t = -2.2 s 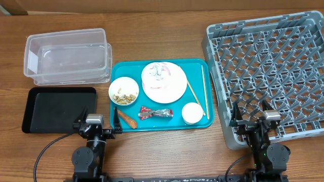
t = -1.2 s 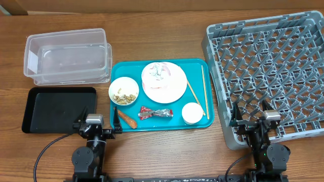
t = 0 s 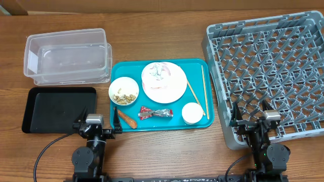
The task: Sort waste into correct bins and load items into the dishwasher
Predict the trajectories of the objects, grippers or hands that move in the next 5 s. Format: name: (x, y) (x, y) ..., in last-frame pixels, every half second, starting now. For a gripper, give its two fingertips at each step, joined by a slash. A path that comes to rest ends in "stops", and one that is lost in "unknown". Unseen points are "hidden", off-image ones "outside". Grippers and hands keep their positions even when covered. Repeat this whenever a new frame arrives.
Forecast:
robot's left gripper: (88, 107)/(115, 107) (88, 107)/(115, 107) (88, 107)/(115, 107) (88, 107)/(115, 107) (88, 107)/(115, 107) (88, 107)/(115, 107) (88, 107)/(116, 107) (81, 99)/(110, 99) (79, 86)/(110, 87) (81, 68)/(112, 68) (129, 53)/(155, 57)
robot's right gripper: (235, 103)/(262, 101) (235, 103)/(262, 101) (235, 103)/(262, 101) (235, 103)/(262, 101) (235, 103)/(262, 101) (235, 103)/(262, 101) (236, 102)/(263, 101) (246, 90)/(276, 90) (245, 80)/(276, 80) (239, 84)/(268, 84) (240, 84)/(268, 84)

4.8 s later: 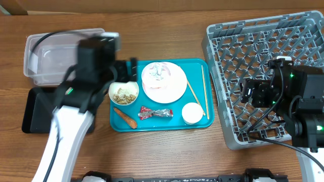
crumpled white napkin: (157, 71) (157, 71) hidden hidden hidden hidden hidden hidden (92, 65) stops
robot's left gripper: (112, 59)/(140, 61) (142, 60)/(165, 63) (150, 70)/(170, 74) (150, 74)/(168, 77) (152, 75)/(163, 77) (157, 75)/(157, 75) (144, 59)/(144, 59) (87, 53)/(87, 53) (82, 58)/(98, 53) (144, 67)/(159, 67) (148, 82)/(163, 83)

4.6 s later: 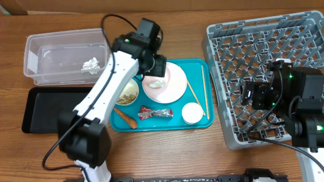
small white tissue wad: (157, 83) (158, 83) (158, 83) (134, 75) (92, 63) (77, 64) hidden (73, 70) stops
robot's left gripper: (147, 71)/(163, 72) (148, 83)/(163, 85) (155, 86)/(155, 86) (127, 51)/(127, 51) (70, 49)/(71, 49) (70, 59)/(84, 53) (133, 77)/(146, 80) (142, 95)/(155, 102) (141, 104)/(159, 117) (147, 108)/(162, 122) (155, 112)/(155, 112)

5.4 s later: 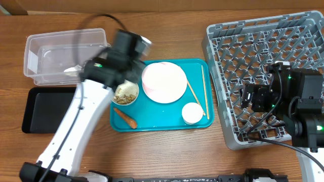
red and silver foil wrapper: hidden (90, 48) (85, 54) stops
white cup: (192, 113) (192, 113) (192, 113) (192, 113) (192, 113) (192, 113) (189, 114) (186, 94) (183, 52) (196, 55) (205, 57)
robot's left gripper: (129, 64)/(129, 64) (73, 57)/(82, 55) (101, 45)/(114, 43) (144, 67)/(155, 69) (113, 71)/(129, 70) (160, 88)/(173, 92) (176, 106)/(185, 111) (177, 106)/(177, 106) (176, 53)/(176, 53) (189, 52)/(189, 52) (202, 60)/(202, 60)
robot's right gripper: (239, 90)/(268, 90) (239, 90)/(268, 90) (240, 89)/(268, 89) (239, 86)/(267, 86) (214, 80)/(239, 77) (244, 73)/(274, 79) (259, 79)/(288, 89) (260, 78)/(290, 88) (218, 69)/(234, 63) (214, 71)/(218, 57) (212, 72)/(216, 57)

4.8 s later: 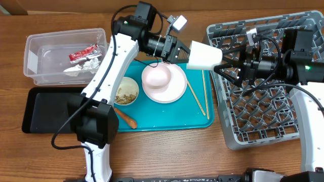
white cup: (204, 56) (206, 57) (209, 59) (209, 59) (219, 60) (257, 72) (312, 97) (322, 100) (319, 99) (315, 101) (312, 101)
robot's left gripper: (198, 58)/(198, 58) (203, 61)/(203, 61) (203, 61)/(203, 61) (202, 62)/(203, 61) (185, 62)/(189, 62) (111, 52)/(128, 51) (99, 51)/(120, 51) stops
robot's right gripper: (214, 71)/(218, 56) (207, 74)/(209, 58) (207, 71)/(209, 58) (207, 69)/(209, 58) (210, 65)/(218, 58) (270, 68)/(286, 74) outside outside (317, 90)/outside (315, 95)/outside (313, 94)/outside

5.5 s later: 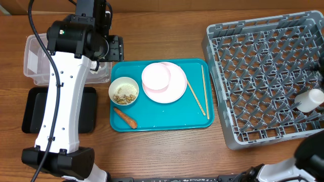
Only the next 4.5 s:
pink bowl: (156, 76) (156, 76) (156, 76) (169, 64) (187, 47) hidden hidden hidden (322, 42) (322, 47)
robot's left gripper: (99, 54)/(120, 53) (81, 61)/(104, 56) (78, 62)/(100, 56) stops
robot's right gripper: (304, 61)/(318, 76) (194, 52)/(213, 51) (163, 79)/(176, 77) (173, 80)/(173, 80) (230, 27)/(230, 27) outside outside outside outside outside

